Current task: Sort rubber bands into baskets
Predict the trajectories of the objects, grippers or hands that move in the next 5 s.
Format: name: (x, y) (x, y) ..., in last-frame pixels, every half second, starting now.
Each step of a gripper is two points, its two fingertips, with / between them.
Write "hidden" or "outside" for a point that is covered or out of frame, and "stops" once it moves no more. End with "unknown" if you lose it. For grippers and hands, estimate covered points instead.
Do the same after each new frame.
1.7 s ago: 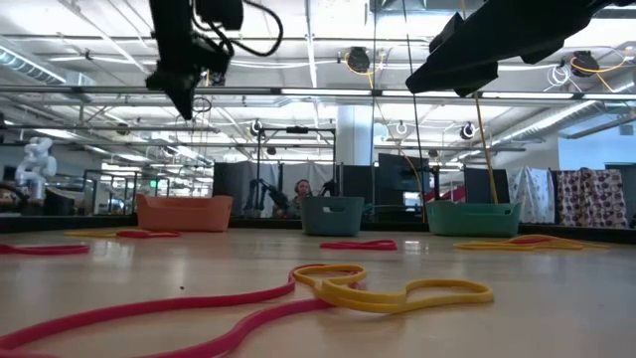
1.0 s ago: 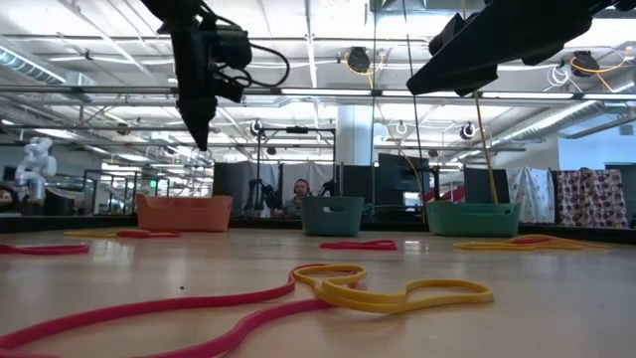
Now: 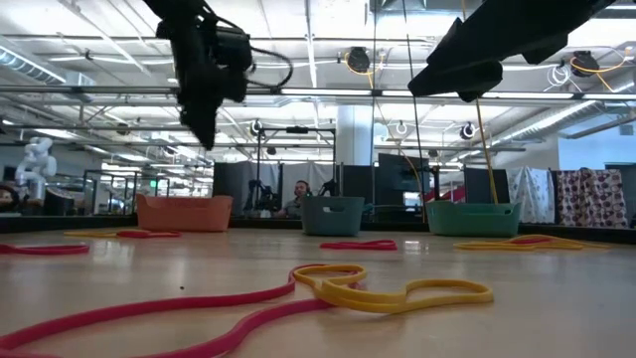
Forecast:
yellow rubber band: (537, 243) (537, 243) (537, 243) (537, 243) (531, 234) (496, 182) (442, 112) (456, 119) (550, 178) (500, 196) (509, 211)
red rubber band: (529, 241) (529, 241) (529, 241) (529, 241) (521, 233) (475, 198) (427, 184) (468, 193) (539, 237) (506, 240) (499, 244)
robot's left gripper: (208, 150)/(209, 145) (236, 98)/(217, 83) (225, 72)/(194, 55) (231, 67)/(203, 51) (230, 71)/(201, 55) (228, 80)/(200, 65) (234, 86)/(208, 73) (240, 105)/(218, 95) (240, 105)/(218, 95) (240, 104)/(218, 95) (300, 75)/(287, 66)
robot's right gripper: (430, 70)/(412, 92) (494, 126)/(490, 136) (573, 201)/(575, 196) (571, 247)/(573, 242) (568, 242)/(568, 242) (509, 144)/(509, 144) (424, 56)/(424, 56) (451, 98)/(451, 98) (564, 147)/(564, 147) (516, 182)/(516, 182) (521, 203)/(521, 203)

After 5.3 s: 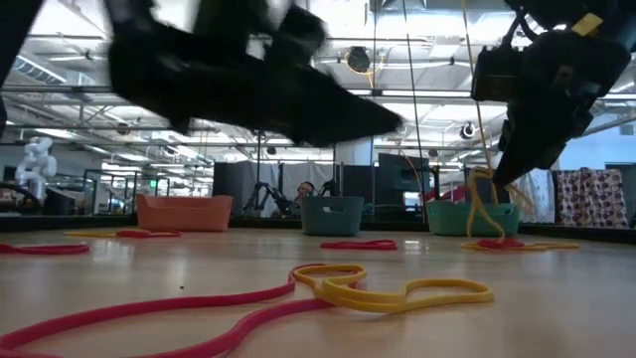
yellow rubber band: (494, 204) (494, 204) (484, 201) (485, 166) (489, 128) (484, 91) (466, 56) (459, 18) (442, 5) (423, 10) (419, 29)
red rubber band: (499, 243) (499, 243) (499, 243) (502, 225) (504, 189) (492, 159) (458, 138) (450, 93) (443, 53) (428, 55) (427, 78)
robot's left gripper: (401, 129)/(403, 124) (473, 171)/(479, 163) (468, 186)/(473, 180) (492, 131)/(492, 130) (501, 63)/(501, 63) (490, 45)/(490, 45) (485, 10)/(485, 10) outside outside outside (420, 8)/(420, 8)
robot's right gripper: (498, 185)/(498, 185) (494, 184)/(494, 184) (484, 178)/(484, 178) (524, 172)/(520, 176) (515, 169)/(509, 171) (511, 155)/(501, 158) (495, 164)/(485, 165) (464, 194)/(464, 194) (444, 168)/(444, 168) (425, 136)/(421, 135) (420, 144)/(419, 134)

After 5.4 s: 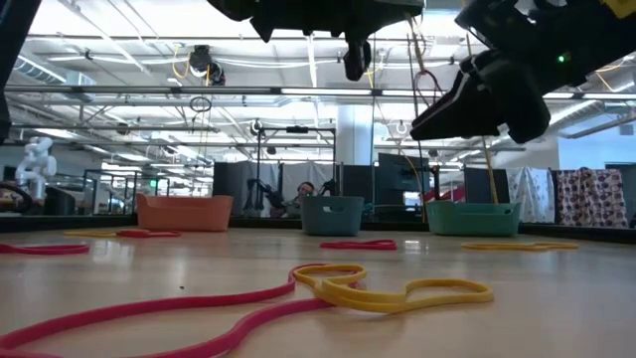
yellow rubber band: (418, 47) (412, 63) (407, 67) (376, 93) (346, 126) (329, 151) (268, 159) (201, 166) (191, 188) hidden hidden
red rubber band: (428, 97) (425, 120) (449, 171) (483, 221) (499, 242) stops
robot's left gripper: (420, 7)/(420, 7) (418, 15)/(418, 14) (405, 43)/(405, 43) (397, 50)/(397, 49) (348, 100)/(348, 100) (335, 138)/(335, 138) (269, 133)/(269, 133) (205, 144)/(205, 144) (193, 180)/(193, 180) (189, 181)/(190, 183) (166, 167)/(167, 168)
robot's right gripper: (413, 137)/(413, 128) (416, 137)/(416, 136) (478, 196)/(478, 196) (532, 227)/(532, 227) (528, 229)/(530, 224) (516, 187)/(521, 180) (496, 171)/(504, 166) (456, 154)/(461, 154) (443, 145)/(448, 146) stops

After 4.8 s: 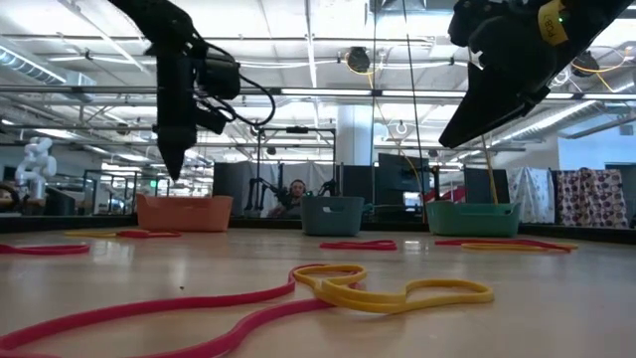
robot's left gripper: (174, 177)/(174, 179) (166, 147)/(165, 144) (194, 104)/(180, 92) (153, 183)/(137, 184) (98, 206)/(88, 210) (114, 222)/(106, 224) (109, 229)/(100, 231) (101, 242)/(98, 243) (141, 197)/(141, 197) (136, 171)/(136, 171) (108, 219)/(97, 222)
robot's right gripper: (443, 145)/(448, 146) (417, 122)/(422, 127) (389, 55)/(383, 80) (397, 36)/(387, 64) (399, 41)/(389, 67) (405, 52)/(394, 77) (407, 58)/(396, 81) stops

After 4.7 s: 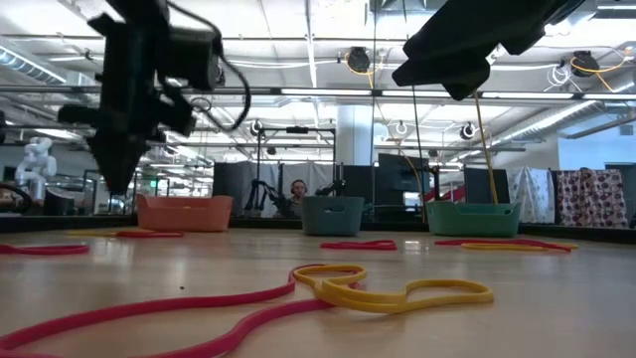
yellow rubber band: (109, 233) (111, 224) (113, 215) (125, 202) (156, 154) (186, 83) (176, 107) (144, 155) (107, 191) (120, 174) (182, 116)
red rubber band: (150, 235) (149, 235) (149, 235) (147, 235) (151, 217) (186, 163) (185, 186) (166, 220) (141, 234) (137, 229) (168, 208)
robot's left gripper: (119, 194)/(115, 195) (111, 232)/(98, 235) (111, 232)/(109, 232) (127, 172)/(126, 172) (158, 110)/(158, 110) (190, 33)/(190, 33) (196, 18)/(196, 18) (125, 115)/(125, 115) (91, 146)/(91, 146) (106, 133)/(106, 133) (177, 70)/(177, 70)
robot's right gripper: (407, 58)/(396, 81) (408, 58)/(396, 82) (408, 58)/(397, 82) (379, 77)/(379, 87) (368, 88)/(371, 96) (368, 88)/(371, 96) (367, 88)/(371, 96) (368, 88)/(371, 97) (368, 88)/(371, 97) (367, 88)/(371, 97) (359, 88)/(364, 96)

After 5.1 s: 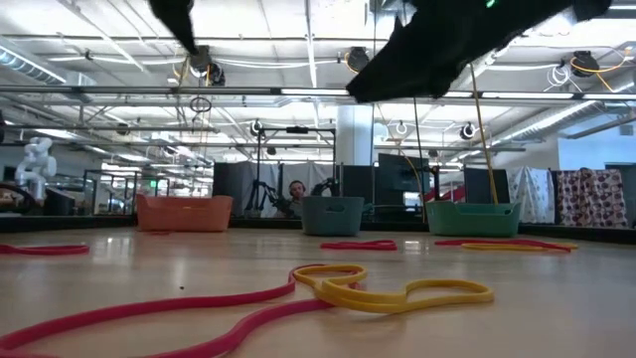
yellow rubber band: (195, 104) (209, 89) (200, 127) (192, 174) (190, 188) hidden hidden hidden hidden hidden hidden
red rubber band: (174, 204) (210, 230) (218, 235) stops
robot's left gripper: (191, 56)/(191, 56) (220, 34)/(220, 34) (203, 95)/(203, 95) (193, 143)/(193, 143) (193, 163)/(193, 163) (184, 164)/(185, 167) (190, 127)/(188, 123) (232, 13)/outside (263, 35)/(242, 13) (316, 37)/(298, 18) (307, 59)/(286, 41)
robot's right gripper: (348, 96)/(355, 101) (278, 123)/(288, 124) (286, 130)/(295, 129) (365, 76)/(368, 82) (394, 67)/(398, 69) (394, 67)/(398, 70) (422, 57)/(414, 76) (493, 58)/(478, 87) outside outside outside

